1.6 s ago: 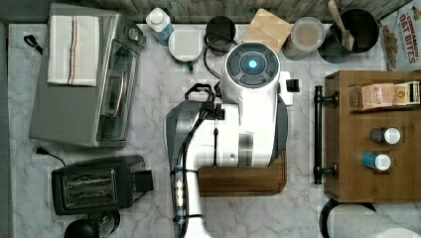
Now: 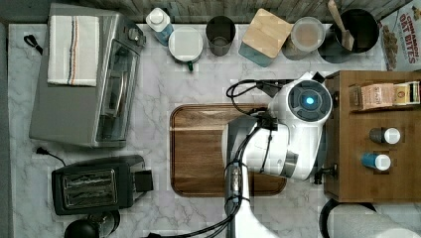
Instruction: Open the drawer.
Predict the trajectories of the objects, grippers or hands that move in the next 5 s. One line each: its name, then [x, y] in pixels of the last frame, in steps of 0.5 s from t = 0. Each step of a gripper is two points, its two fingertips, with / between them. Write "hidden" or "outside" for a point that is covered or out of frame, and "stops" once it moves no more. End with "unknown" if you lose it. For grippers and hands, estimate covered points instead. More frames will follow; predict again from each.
wooden drawer with black handle: [370, 136] [370, 136] [370, 136] [370, 136] [370, 136] [370, 136] [370, 136] [369, 136] [364, 136] [347, 136] [321, 136]
gripper: [291, 116]/[261, 116] [313, 121]/[283, 121] [336, 123]/[305, 124] [336, 123]/[305, 124] [333, 127]/[303, 125] [328, 126]/[300, 123] [324, 129]/[296, 127] [322, 132]/[295, 129] [316, 132]/[290, 129] [300, 131]/[274, 127] [273, 131]/[247, 128]

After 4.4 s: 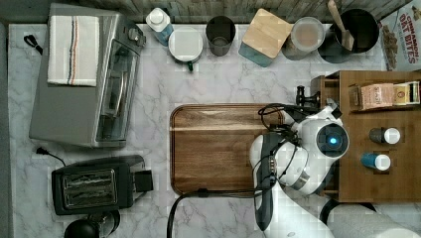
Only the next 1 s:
wooden drawer with black handle: [352, 136] [327, 136] [307, 136]
gripper: [304, 131]/[278, 127] [279, 131]/[253, 128] [256, 130]/[230, 129]

